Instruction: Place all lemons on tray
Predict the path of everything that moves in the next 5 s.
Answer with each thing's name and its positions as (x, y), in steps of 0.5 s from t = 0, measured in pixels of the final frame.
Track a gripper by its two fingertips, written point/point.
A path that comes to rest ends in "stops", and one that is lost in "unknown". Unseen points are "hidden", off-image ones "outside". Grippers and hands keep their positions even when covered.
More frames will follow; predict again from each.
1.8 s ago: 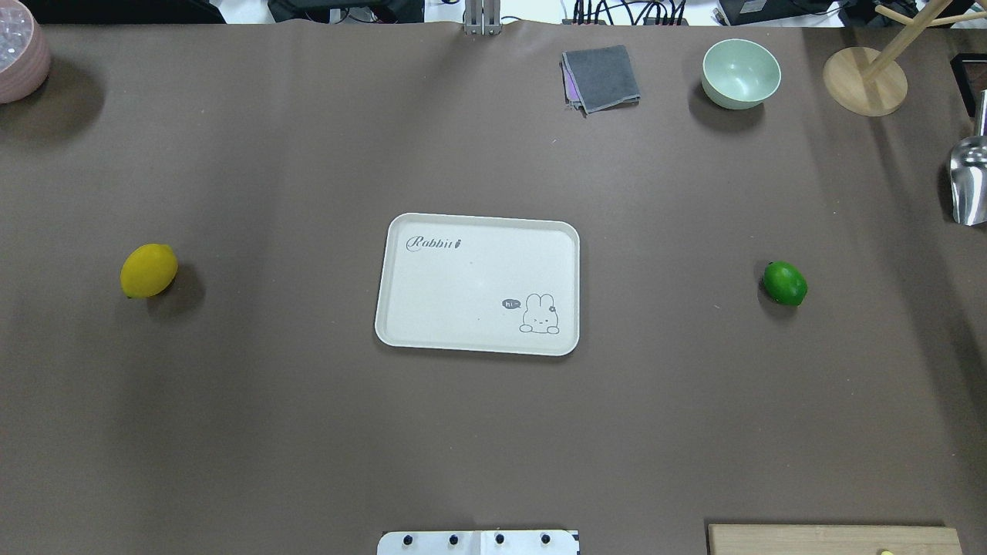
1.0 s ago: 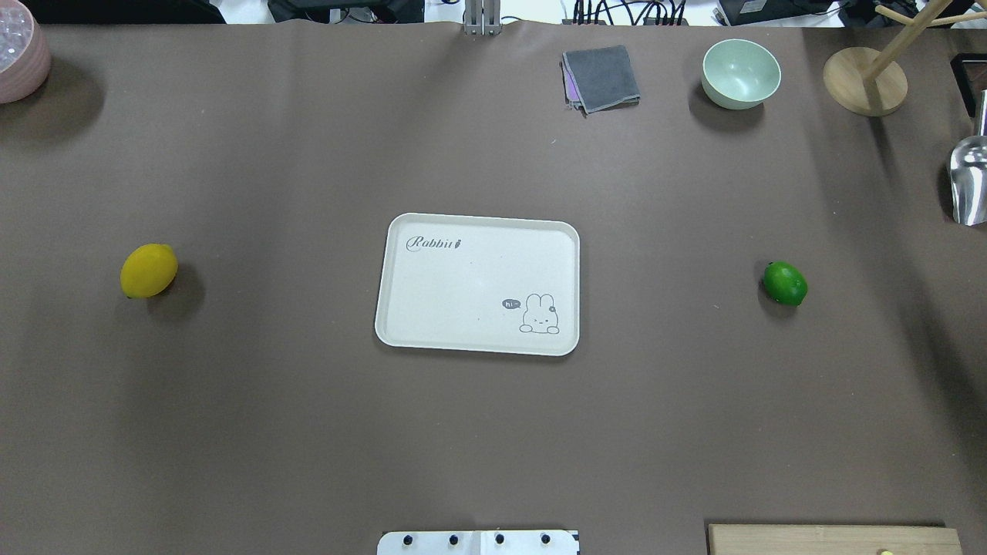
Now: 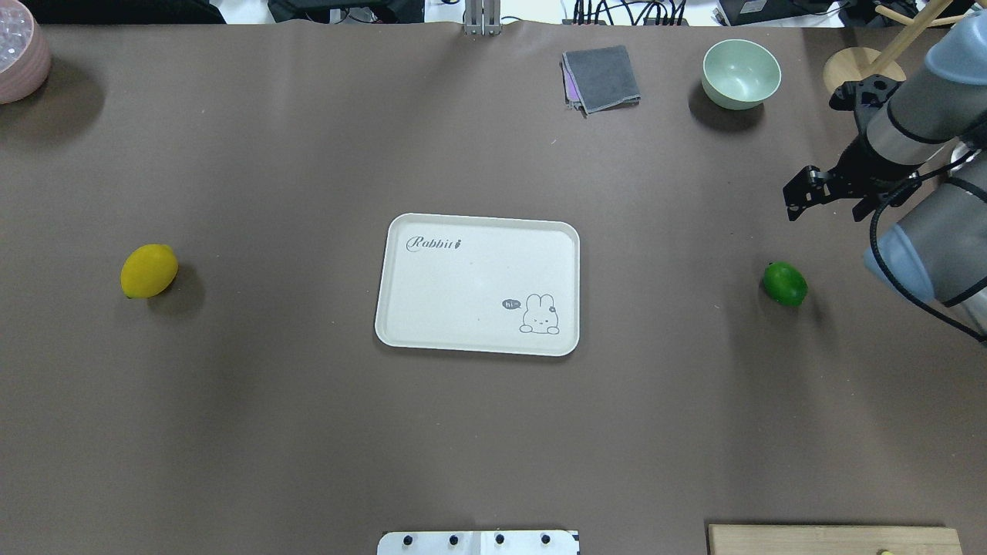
yellow lemon: (150, 270) (150, 270) (150, 270) (150, 270) (150, 270) (150, 270) (151, 269) (160, 266) (162, 219) (185, 179) (245, 165)
green lime: (785, 284) (785, 284) (785, 284) (785, 284) (785, 284) (782, 287) (780, 286) (780, 265) (747, 235) (706, 213) (653, 215)
robot's left gripper: outside outside/(36, 94) (37, 156)/(97, 151) (77, 216)/(137, 213) (81, 254)/(138, 250) (110, 267)/(166, 262) (127, 268)/(173, 265) (139, 265)/(181, 261) (137, 251)/(182, 245) (153, 164)/(206, 157) (224, 163)/(278, 157)
robot's right gripper: (792, 217)/(853, 217) (761, 238)/(819, 235) (766, 259)/(822, 255) (765, 272)/(820, 268) (750, 284)/(803, 280) (756, 292)/(796, 288) (760, 292)/(791, 290) (758, 269)/(791, 267) (731, 235)/(764, 234) (685, 216)/(719, 217) (625, 218)/(660, 221)

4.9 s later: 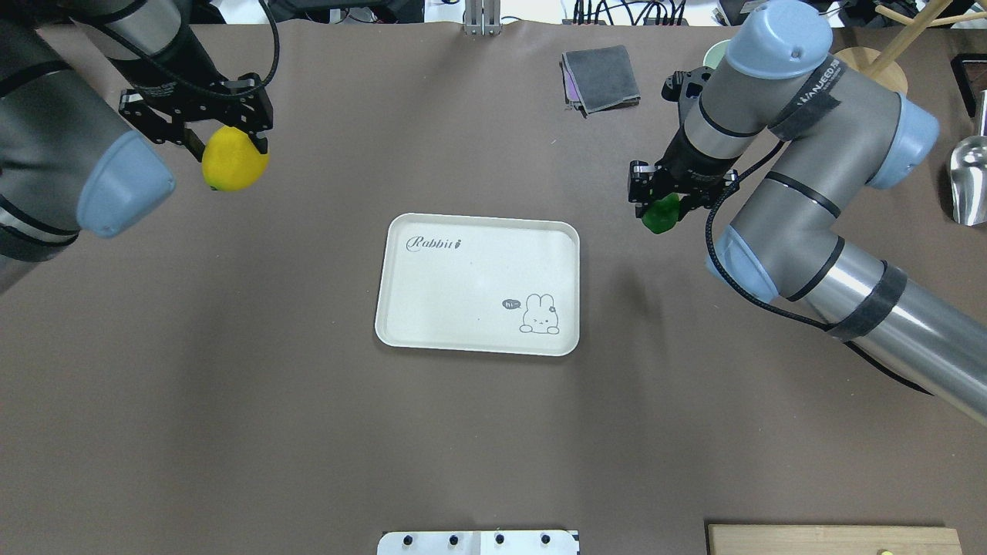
yellow lemon: (234, 159) (283, 190) (332, 221) (380, 252) (395, 272) (407, 291) stops
green lime: (660, 211) (627, 230) (595, 248) (562, 267) stops
robot's left gripper: (209, 157)/(263, 151) (276, 192)/(328, 185) (331, 226)/(380, 217) (358, 251)/(406, 241) (377, 276)/(423, 266) (385, 291)/(429, 282) (381, 292)/(423, 283) (379, 290)/(428, 279) (344, 246)/(407, 233) (187, 169)/(255, 159) outside/(43, 153)
robot's right gripper: (639, 215)/(673, 218) (584, 231)/(619, 236) (550, 248)/(585, 252) (542, 269)/(576, 271) (541, 273)/(574, 275) (540, 271)/(574, 273) (530, 259)/(585, 262) (551, 214)/(609, 219) (651, 136)/(709, 142) (810, 156)/(867, 151) (944, 191)/outside

